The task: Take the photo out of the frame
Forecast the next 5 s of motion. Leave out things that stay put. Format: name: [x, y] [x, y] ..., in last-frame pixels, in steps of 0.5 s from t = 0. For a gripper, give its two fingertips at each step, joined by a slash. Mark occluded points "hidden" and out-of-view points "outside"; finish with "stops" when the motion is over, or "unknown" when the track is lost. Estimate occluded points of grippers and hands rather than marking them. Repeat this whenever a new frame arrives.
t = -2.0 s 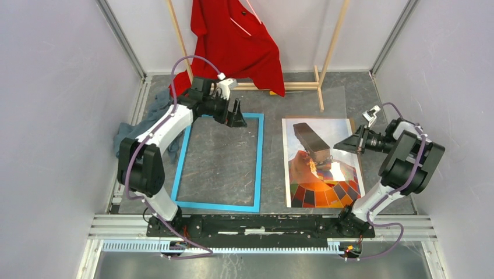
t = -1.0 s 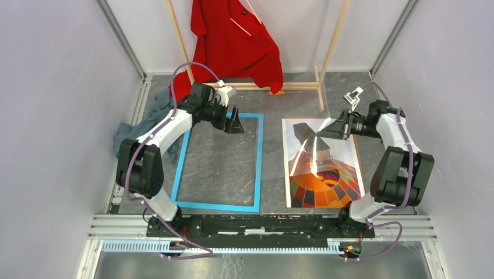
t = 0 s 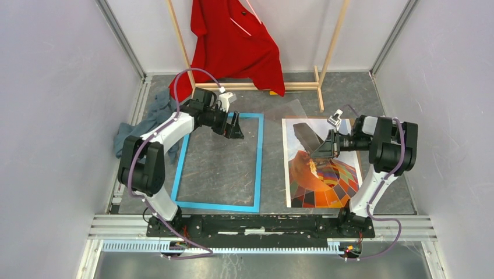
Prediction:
clear plastic sheet: [279, 152] [276, 156] [274, 157] [273, 157] [271, 158] [269, 159] [267, 160] [265, 160] [264, 160] [260, 160] [249, 160]
robot's left gripper: [231, 131]/[243, 137] [230, 139]/[242, 144] [231, 143]/[243, 149] [233, 144]/[244, 150] [233, 145]/[243, 148] [236, 147]/[243, 148] [234, 149]/[239, 149] [234, 150]/[236, 150] [232, 150]/[233, 150] [229, 150]/[229, 150] [217, 149]/[217, 149]
robot's right gripper: [311, 154]/[311, 155] [313, 159]/[315, 159] [314, 160]/[320, 159] [309, 163]/[315, 162] [308, 166]/[313, 163] [307, 169]/[310, 167] [305, 171]/[307, 168] [304, 173]/[306, 169] [304, 172]/[305, 169] [303, 169]/[307, 166] [303, 168]/[307, 165]

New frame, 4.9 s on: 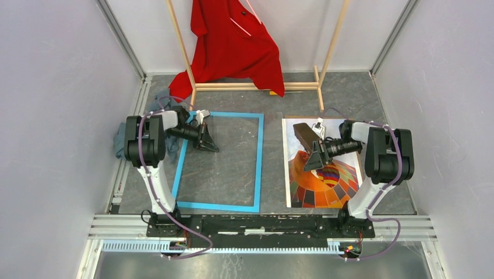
clear plastic sheet: [251, 160] [240, 160] [232, 160] [226, 160] [223, 160] stops
robot's left gripper: [219, 150]/[219, 150] [208, 148]/[208, 148] [201, 148]/[201, 148] [195, 147]/[195, 147] [189, 147]/[196, 144] [181, 138]/[192, 137] [184, 122]/[199, 127] [204, 101]/[221, 113] [254, 101]/[270, 115] [275, 125]/[290, 131] [278, 136]/[294, 137]
robot's right gripper: [303, 168]/[307, 165] [303, 169]/[308, 164] [304, 169]/[308, 164] [304, 169]/[309, 164] [305, 169]/[309, 164] [306, 168]/[311, 161] [311, 160]/[321, 149] [337, 139]/[357, 129] [335, 139]/[355, 131] [331, 144]/[350, 136] [332, 145]/[351, 137]

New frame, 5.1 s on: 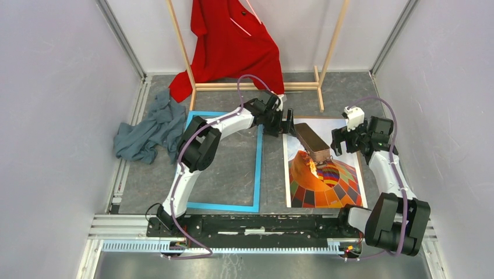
robot's left gripper: [279, 136]/[295, 136] [285, 139]/[300, 136] [286, 140]/[299, 136] [286, 140]/[298, 136] [287, 139]/[299, 134] [286, 139]/[298, 134] [286, 140]/[298, 135] [288, 141]/[297, 136] [290, 139]/[295, 136] [290, 141]/[290, 141] [287, 134]/[287, 134]
robot's right gripper: [332, 145]/[351, 137] [337, 154]/[355, 151] [335, 154]/[353, 152] stops

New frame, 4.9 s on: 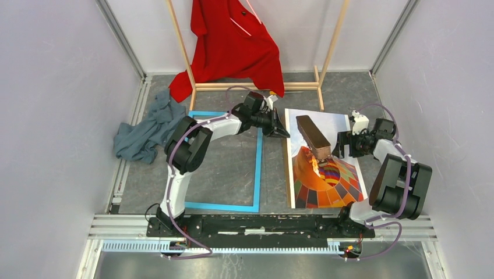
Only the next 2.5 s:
hot-air balloon photo: [324, 159] [301, 157] [280, 156] [272, 161] stops
robot's left gripper: [289, 136]/[289, 136] [270, 132]/[270, 132] [248, 131]/[248, 131] [228, 136]/[240, 131] [187, 121]/[202, 122] [177, 135]/[196, 143]
robot's right gripper: [333, 153]/[351, 150] [335, 152]/[353, 148] [337, 150]/[356, 147] [338, 149]/[357, 146] [341, 140]/[362, 127] [332, 151]/[354, 133]

